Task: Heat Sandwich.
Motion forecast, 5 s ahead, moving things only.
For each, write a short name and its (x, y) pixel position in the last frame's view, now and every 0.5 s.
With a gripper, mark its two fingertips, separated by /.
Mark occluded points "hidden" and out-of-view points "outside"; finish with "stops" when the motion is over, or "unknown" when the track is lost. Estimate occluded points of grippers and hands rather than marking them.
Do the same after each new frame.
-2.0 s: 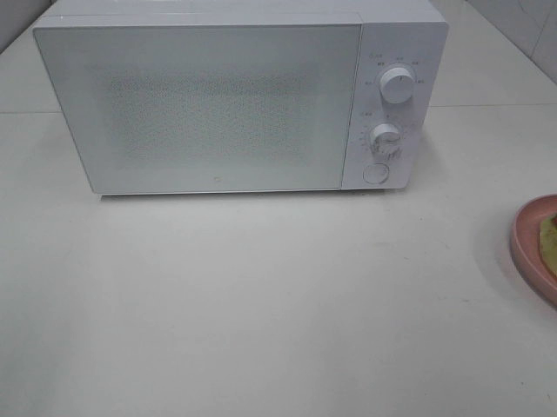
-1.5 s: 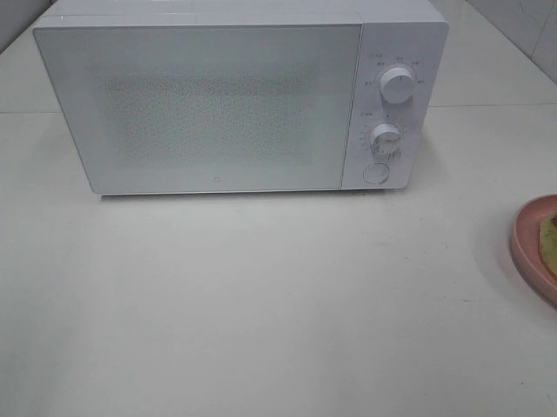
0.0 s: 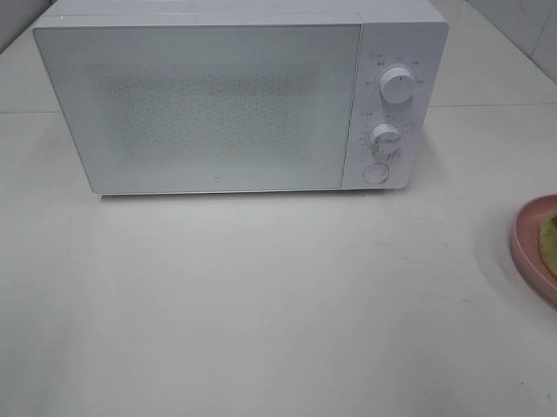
black robot gripper: outside outside (520, 80)/(526, 75) (509, 104)/(515, 99) (466, 142)/(473, 137) (419, 189)/(426, 184) (406, 190)/(414, 185) (397, 185)/(405, 181) (377, 179)/(385, 175) (376, 174)/(383, 169) (396, 193)/(398, 187)

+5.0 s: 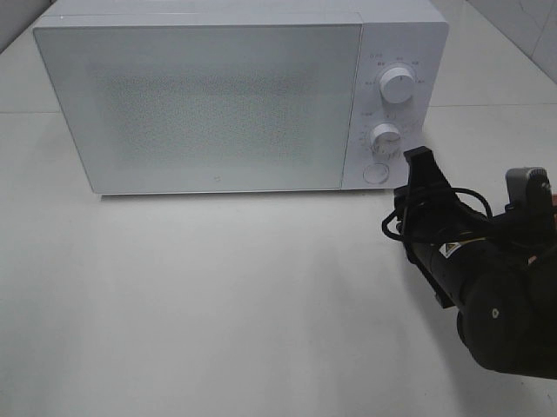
white microwave door: (205, 109) (205, 109) (205, 109) (205, 109) (205, 109) (196, 126) (177, 162) (138, 193) (127, 202) stops
black robot gripper: (397, 195)/(399, 189) (389, 193)/(391, 187) (375, 184)/(376, 178) (371, 176)/(372, 170) (371, 174)/(373, 169) (371, 174)/(372, 169) (368, 175)/(370, 169) (368, 175)/(370, 169) (369, 173)/(371, 167) (374, 181)/(379, 174) (391, 217)/(405, 207)

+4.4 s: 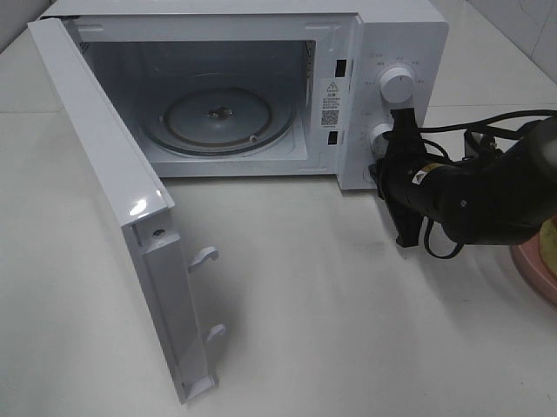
pink plate: (543, 250) (543, 250) (543, 250) (543, 250) (543, 250) (543, 250) (543, 250) (544, 250) (547, 250) (551, 249) (555, 247)
black robot gripper: (370, 171)/(372, 165) (386, 208)/(398, 198) (403, 244)/(424, 232) (426, 264)/(454, 249) (460, 260)/(492, 243) (494, 256)/(529, 236) (484, 274)/(526, 247) (495, 276)/(528, 253) (521, 271)/(531, 260) (531, 277)/(540, 266) (539, 278)/(547, 267)

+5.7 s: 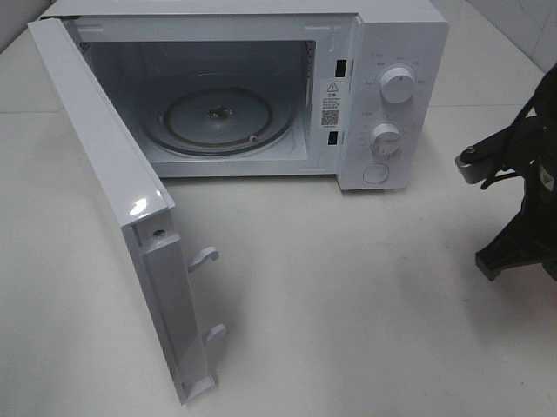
pink plate: hidden hidden (540, 222) (489, 222) (438, 221) (396, 216) (372, 207) (364, 210) (332, 189) (309, 180) (294, 176)
sandwich: hidden hidden (538, 208) (483, 207) (427, 205) (383, 200) (360, 191) (355, 195) (324, 175) (305, 166) (290, 163)
black robot gripper: (550, 276)/(555, 264) (548, 261)/(555, 245) (541, 248)/(547, 224) (507, 228)/(508, 203) (473, 208)/(469, 183) (443, 190)/(435, 165) (423, 180)/(413, 155) (414, 183)/(405, 159) (381, 161)/(372, 138) (358, 153)/(349, 131) (340, 149)/(332, 128)

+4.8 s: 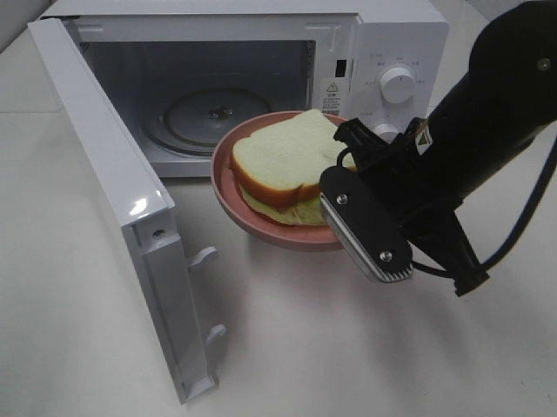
pink plate: (300, 180) (283, 170) (265, 163) (249, 161) (243, 159) (236, 155) (230, 151) (221, 143) (217, 137) (218, 125) (214, 114)
sandwich: (298, 167) (279, 157) (259, 151) (244, 149) (238, 147) (232, 143) (225, 140) (218, 133) (214, 128) (213, 115) (210, 105)
black robot gripper: (347, 154)/(339, 132) (330, 143)/(321, 122) (309, 137)/(301, 116) (291, 136)/(283, 115) (283, 133)/(275, 112) (276, 130)/(268, 109) (267, 127)/(259, 107) (256, 119)/(249, 99) (246, 112)/(240, 93) (238, 99)/(232, 80) (232, 91)/(226, 72)

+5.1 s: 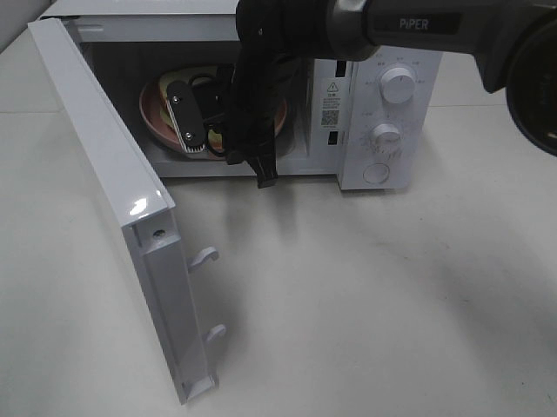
pink plate: (213, 113) (225, 115) stops
sandwich: (210, 103) (223, 106) stops
black robot gripper: (231, 89)/(225, 71) (239, 90)/(234, 72) (238, 94)/(232, 68) (242, 100)/(236, 63) (253, 107)/(249, 59) (275, 118)/(273, 61) (302, 132)/(301, 65) (335, 149)/(339, 67) (370, 170)/(381, 76) (409, 212)/(439, 93) (413, 252)/(479, 91)

